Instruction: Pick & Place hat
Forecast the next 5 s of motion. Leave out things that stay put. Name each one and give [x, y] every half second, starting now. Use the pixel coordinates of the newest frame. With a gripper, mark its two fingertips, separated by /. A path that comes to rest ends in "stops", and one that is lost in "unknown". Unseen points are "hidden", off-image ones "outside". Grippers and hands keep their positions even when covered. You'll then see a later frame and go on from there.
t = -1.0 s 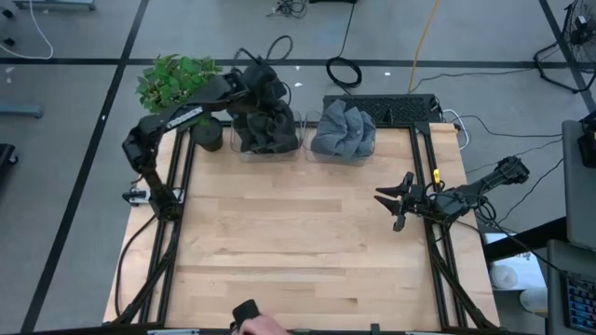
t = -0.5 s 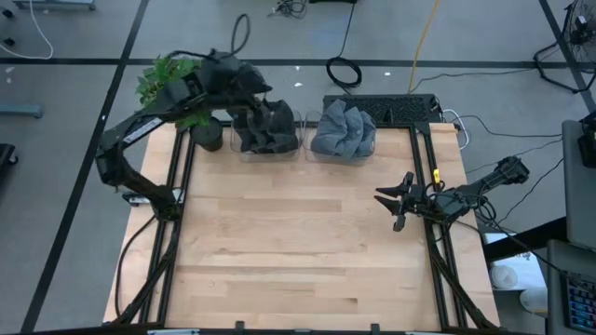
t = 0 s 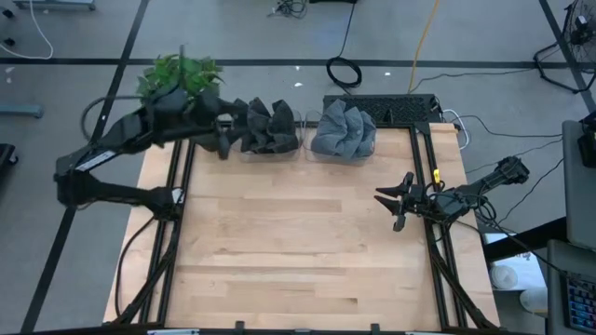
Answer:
robot's left gripper: [246, 105]/[254, 125] [230, 135]/[235, 155] [229, 168]/[227, 189] [232, 184]/[229, 204] [232, 176]/[233, 195] stops

